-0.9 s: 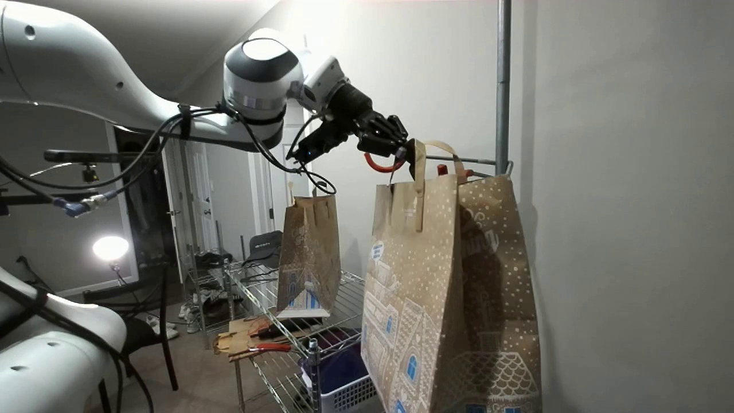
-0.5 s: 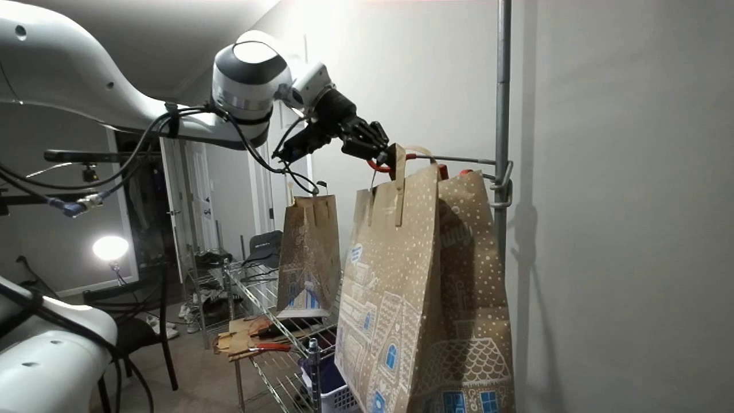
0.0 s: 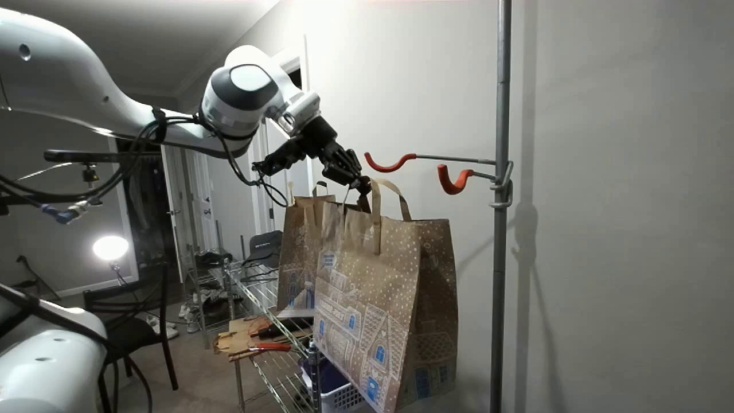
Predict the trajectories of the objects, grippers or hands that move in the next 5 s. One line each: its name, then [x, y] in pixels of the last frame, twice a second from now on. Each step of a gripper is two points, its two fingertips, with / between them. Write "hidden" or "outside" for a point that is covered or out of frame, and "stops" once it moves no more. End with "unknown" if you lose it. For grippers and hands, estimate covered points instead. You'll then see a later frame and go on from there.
printed brown paper bag: [384, 298] [373, 302] [363, 276] [353, 257] [343, 261] [338, 268] [339, 267] [342, 262] [346, 258] [347, 261] [350, 268]
gripper: [369, 192]/[369, 192] [354, 203]/[354, 203] [345, 182]/[345, 182] [339, 175]/[339, 175] [325, 185]/[324, 185] [319, 193]/[318, 193] [320, 192]/[319, 192] [320, 190]/[319, 189] [324, 185]/[323, 185] [329, 184]/[328, 184] [335, 185]/[322, 181]

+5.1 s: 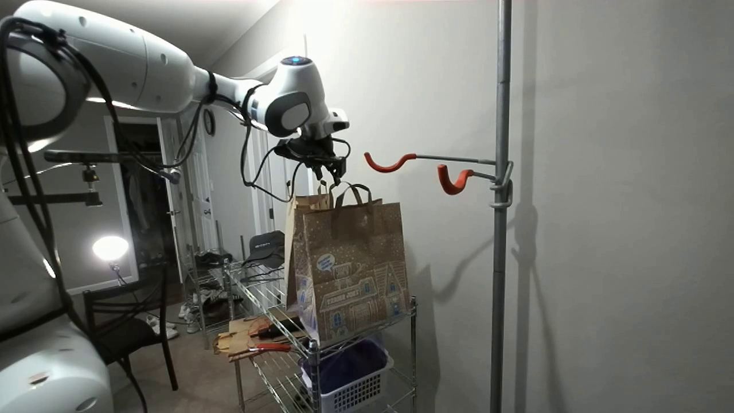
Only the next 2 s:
gripper: [337, 184]/[321, 179] [344, 174]/[321, 171] [328, 164]/[307, 163] [318, 166]/[302, 165] [321, 167]/[308, 166]

